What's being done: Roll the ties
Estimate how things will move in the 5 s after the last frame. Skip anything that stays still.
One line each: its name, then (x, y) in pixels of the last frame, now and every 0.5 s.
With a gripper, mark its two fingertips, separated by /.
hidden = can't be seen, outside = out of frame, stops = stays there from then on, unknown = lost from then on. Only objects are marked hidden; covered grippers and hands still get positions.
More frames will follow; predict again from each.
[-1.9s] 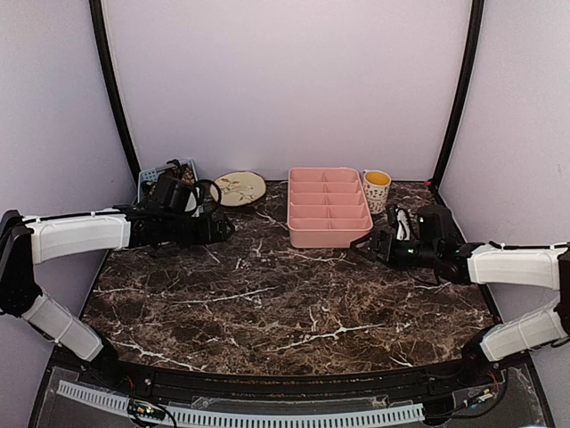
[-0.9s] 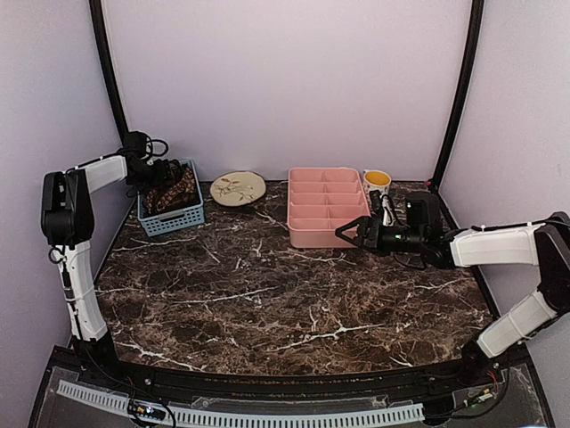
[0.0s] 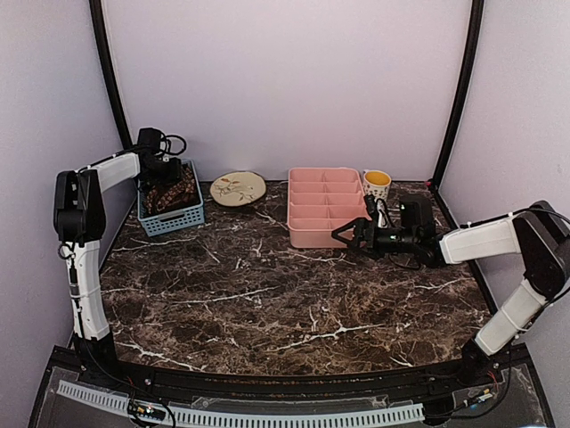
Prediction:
brown floral tie: (175, 193) (175, 193) (175, 193) (174, 183) (180, 146) (191, 114) (230, 119) (236, 120) (233, 121) (241, 125) (248, 152)
robot's left gripper: (170, 179)/(184, 175) (173, 191)/(187, 187) (181, 194)/(184, 193) (178, 158)/(178, 157) (185, 85)/(185, 85) (203, 24)/(204, 24) (248, 24)/(248, 24) (249, 29)/(249, 29) (240, 17)/(241, 17) (231, 31)/(231, 31) (188, 162)/(206, 160)
robot's right gripper: (333, 234)/(347, 245) (334, 231)/(348, 242) (333, 230)/(346, 241) (333, 228)/(345, 240) (330, 208)/(341, 220) (310, 185)/(321, 196) (235, 161)/(248, 166) (223, 158)/(235, 161) (230, 185)/(248, 180) (227, 173)/(228, 172) (279, 85)/(280, 85)

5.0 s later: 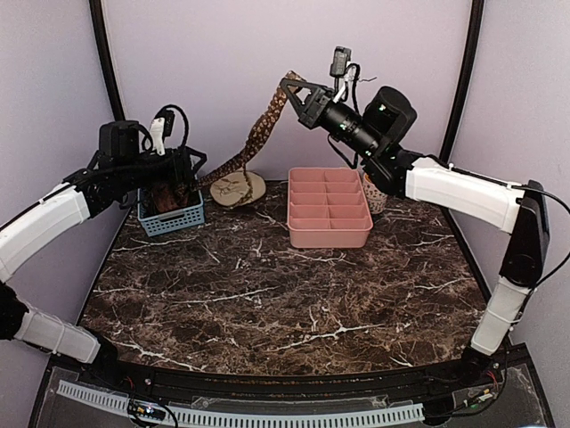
brown floral tie: (248, 152) (249, 130) (274, 127) (274, 115) (282, 109) (281, 137) (273, 159) (353, 219) (363, 249) (323, 263) (290, 274)
robot's left gripper: (188, 162)/(206, 160) (181, 193)/(207, 183) (183, 190)/(210, 187) (195, 186)/(215, 207) (207, 163)/(212, 168) (216, 122)/(216, 122) (212, 63)/(212, 63) (312, 185)/(312, 186) (335, 190)/(340, 210) (208, 184)/(234, 204) (151, 165)/(184, 165)
robot's right gripper: (279, 85)/(280, 85) (290, 57)/(290, 57) (296, 42)/(297, 42) (299, 34)/(299, 34) (320, 16)/(320, 16) (317, 42)/(317, 42) (312, 77)/(312, 77) (392, 86)/(392, 86) (429, 81)/(430, 82) (256, 180)/(256, 180) (163, 163)/(176, 162)

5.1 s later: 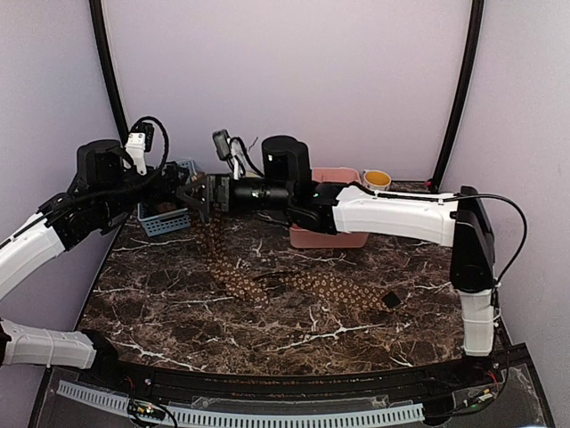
brown floral tie: (285, 276) (289, 282) (289, 282) (298, 282) (317, 282) (321, 282) (318, 280) (295, 274) (285, 273) (296, 276) (297, 277)
robot's left gripper: (154, 170)/(188, 171) (204, 208)/(228, 217) (237, 263)/(253, 272) (219, 265)/(220, 265) (203, 243)/(220, 246) (266, 257)/(283, 266) (241, 252)/(242, 252) (157, 175)/(158, 175) (193, 193)/(193, 195) (191, 204)/(190, 206) (204, 196)/(204, 198)
robot's right gripper: (177, 195)/(197, 192) (289, 275)/(307, 273) (308, 289)/(320, 288) (341, 294)/(347, 295) (387, 284)/(393, 287) (351, 268)/(362, 270) (344, 278)/(351, 278) (355, 278)/(362, 278) (355, 277)/(363, 278) (324, 259)/(335, 260) (263, 270)/(272, 270)

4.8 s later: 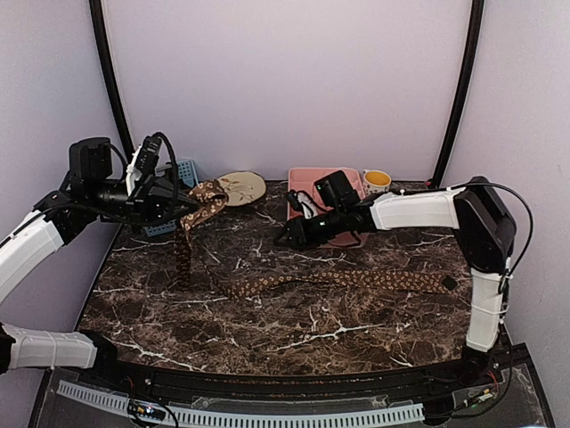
brown floral tie: (297, 277) (297, 277) (297, 276) (297, 276) (297, 276) (297, 276) (298, 275) (301, 273) (310, 277) (319, 284) (320, 284)
robot's left gripper: (197, 204)/(197, 206) (214, 184)/(216, 185) (207, 168)/(208, 169) (204, 174)/(205, 175) (204, 174)/(205, 175) (203, 173)/(204, 174) (201, 175)/(202, 176) (194, 187)/(195, 187) (207, 228)/(208, 228) (195, 227)/(209, 232) (220, 235)/(232, 246)
robot's right gripper: (275, 244)/(286, 245) (268, 294)/(273, 294) (266, 312)/(272, 311) (231, 266)/(243, 263) (222, 282)/(233, 280) (234, 291)/(248, 289) (227, 280)/(228, 280) (281, 248)/(282, 248) (301, 221)/(301, 221) (304, 233)/(305, 233) (312, 234)/(312, 234)

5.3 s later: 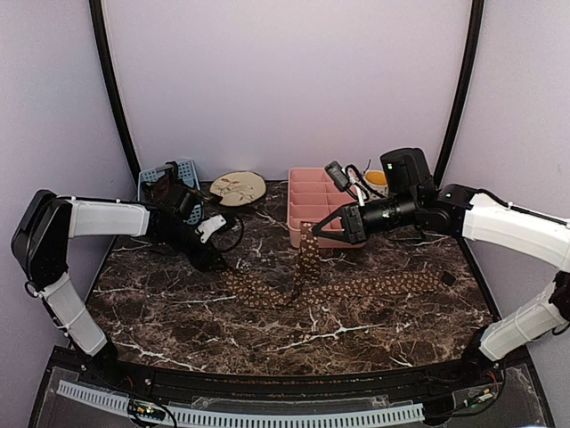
brown floral tie: (321, 284) (321, 283) (322, 282) (327, 279) (324, 283) (313, 288) (307, 290) (307, 290) (306, 289) (303, 287) (300, 285)
robot's left gripper: (217, 254)/(227, 267) (221, 256)/(228, 268) (225, 249)/(230, 259) (233, 236)/(233, 236) (207, 270)/(207, 270) (173, 290)/(174, 291) (178, 235)/(189, 252) (240, 266)/(248, 278) (238, 286)/(241, 293) (206, 251)/(210, 255) (172, 225)/(192, 227)
robot's right gripper: (314, 232)/(314, 232) (317, 229)/(317, 229) (318, 227)/(319, 227) (347, 217)/(348, 217) (364, 232)/(365, 232) (349, 276)/(350, 276) (343, 271)/(344, 270) (350, 271)/(362, 266) (364, 278)/(373, 278) (356, 289)/(362, 290) (324, 248)/(332, 248)

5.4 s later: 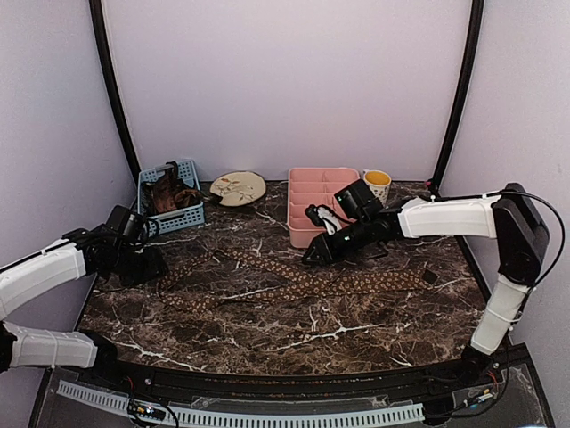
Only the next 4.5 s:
brown floral tie: (297, 284) (302, 283) (319, 279) (329, 277) (331, 279) (331, 280) (331, 280) (331, 280) (324, 281) (324, 281)
robot's left gripper: (147, 277)/(168, 269) (156, 292)/(165, 289) (187, 252)/(187, 252) (207, 252)/(207, 252) (200, 267)/(206, 263) (186, 250)/(201, 248) (263, 263)/(275, 268) (203, 279)/(215, 287) (157, 262)/(166, 270) (228, 227)/(237, 233)
robot's right gripper: (302, 262)/(310, 261) (295, 281)/(303, 279) (323, 288)/(329, 288) (341, 282)/(349, 283) (306, 263)/(315, 262) (293, 275)/(300, 274) (336, 260)/(343, 262) (329, 290)/(335, 291) (319, 293)/(325, 294) (283, 295)/(288, 296)

